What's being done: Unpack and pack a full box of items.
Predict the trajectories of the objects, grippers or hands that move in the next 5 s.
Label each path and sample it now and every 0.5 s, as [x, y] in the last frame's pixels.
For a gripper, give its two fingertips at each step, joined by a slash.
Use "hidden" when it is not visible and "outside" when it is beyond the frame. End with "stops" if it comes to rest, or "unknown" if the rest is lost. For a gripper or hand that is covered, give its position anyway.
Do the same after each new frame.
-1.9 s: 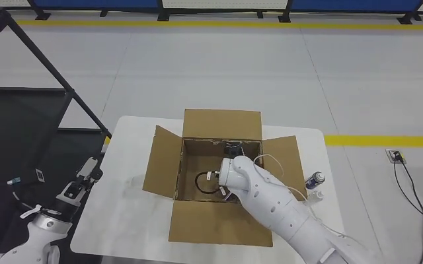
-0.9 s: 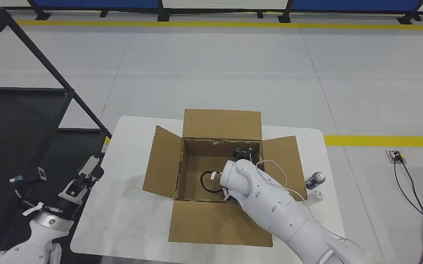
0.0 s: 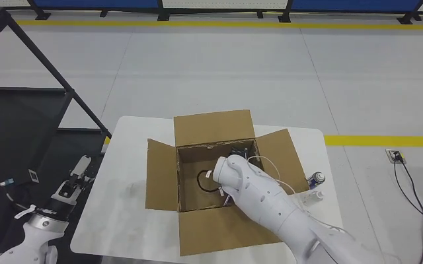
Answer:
metal tube with black band: [235, 185] [228, 181] [244, 172] [299, 181] [322, 203] [330, 217] [325, 217] [317, 213] [311, 211] stops
robot's left gripper: [89, 166]/[87, 158] [91, 166]/[89, 158] [98, 165]/[98, 158] [106, 163]/[108, 156] [116, 158]/[121, 152] [115, 157]/[119, 150] [119, 157]/[125, 151] [118, 158]/[124, 151] [119, 158]/[126, 151] [118, 172]/[122, 175] [112, 206]/[128, 220]
robot's right gripper: [234, 184]/[235, 184] [228, 176]/[229, 176] [244, 167]/[245, 167] [296, 179]/[297, 179] [340, 201]/[341, 202] [325, 213]/[326, 213] [325, 215]/[326, 215] [320, 210]/[327, 215] [325, 204]/[334, 210] [316, 192]/[334, 204] [304, 196]/[323, 203]

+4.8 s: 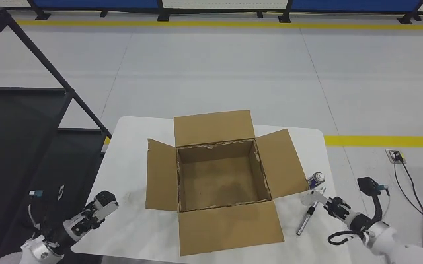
open cardboard box: [222, 178] [222, 178] [222, 178] [222, 178] [221, 176] [220, 172] [219, 171] [219, 171] [219, 171] [219, 171] [213, 170]
robot's left gripper: [112, 195]/[116, 205] [111, 204]/[128, 219] [139, 208]/[166, 237] [153, 199]/[182, 223] [151, 191]/[180, 212] [144, 182]/[174, 199] [127, 182]/[159, 199] [91, 181]/[123, 196] [86, 186]/[118, 200] [84, 187]/[115, 200] [83, 186]/[114, 200]
robot's right gripper: [311, 192]/[332, 203] [303, 196]/[322, 203] [308, 200]/[321, 202] [310, 209]/[324, 206] [309, 215]/[323, 210] [309, 217]/[324, 212] [315, 207]/[341, 212] [317, 197]/[338, 202] [297, 172]/[309, 174] [276, 169]/[293, 170] [262, 170]/[283, 171]

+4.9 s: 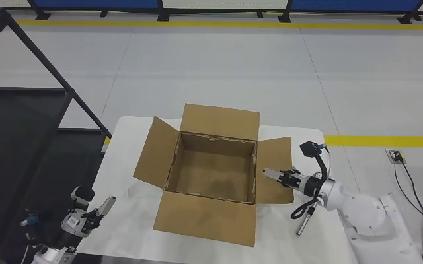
robot's right gripper: [263, 171]/[284, 171] [291, 184]/[321, 186] [305, 214]/[345, 219] [291, 208]/[332, 213] [294, 201]/[331, 205] [301, 206]/[320, 207] [302, 208]/[320, 209] [305, 208]/[322, 210] [304, 210]/[322, 213] [307, 207]/[325, 212] [305, 202]/[323, 206]

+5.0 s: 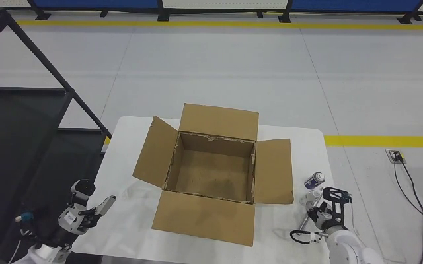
metal tube with black band: [311, 211] [311, 211] [311, 211] [311, 211] [311, 211] [311, 211] [311, 211] [312, 211] [315, 210] [320, 207] [335, 183]
blue and white spray can: [315, 180] [315, 180] [315, 180] [315, 180] [315, 180] [314, 181] [314, 181] [312, 180] [304, 177] stops
clear bottle with white cap: [310, 198] [306, 196] [298, 191] stops
robot's right gripper: [305, 202]/[323, 206] [297, 195]/[314, 199] [288, 190]/[305, 193] [304, 197]/[341, 207] [305, 204]/[341, 211] [306, 207]/[325, 212] [304, 206]/[321, 210] [306, 206]/[318, 210] [313, 207]/[314, 207] [319, 207]/[320, 208] [336, 181]/[337, 181]

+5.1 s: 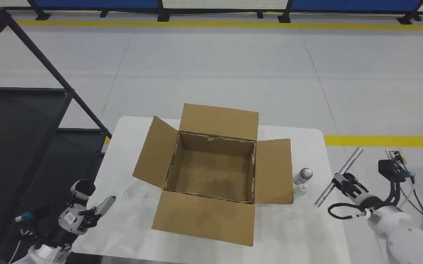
metal tube with black band: [339, 177] [303, 150] [217, 139] [208, 140] [207, 144] [206, 157] [203, 167] [205, 172] [205, 175] [204, 178] [204, 178]
robot's right gripper: [337, 174]/[338, 175] [299, 149]/[300, 149] [216, 138]/[217, 138] [207, 137]/[208, 137] [204, 142]/[204, 142] [205, 160]/[206, 159] [201, 167]/[202, 167] [204, 173]/[204, 173] [203, 178]/[209, 174] [201, 173]/[212, 167] [192, 166]/[205, 156]

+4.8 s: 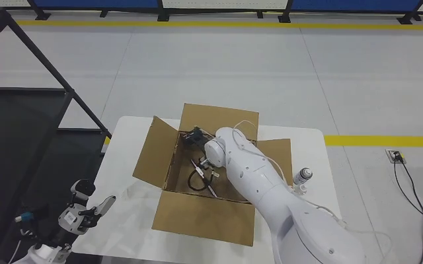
clear bottle with white cap: [299, 190] [299, 190] [299, 190] hidden hidden [299, 190] [299, 190] [299, 190] [317, 182] [296, 156] [231, 139]
robot's right gripper: [197, 168]/[209, 160] [179, 164]/[203, 145] [174, 156]/[203, 135] [168, 145]/[198, 124] [226, 154]/[266, 136] [311, 186]/[353, 185] [290, 198]/[325, 195] [285, 193]/[311, 190] [305, 188]/[312, 188] [330, 146]/[340, 146] [220, 139]/[227, 133]

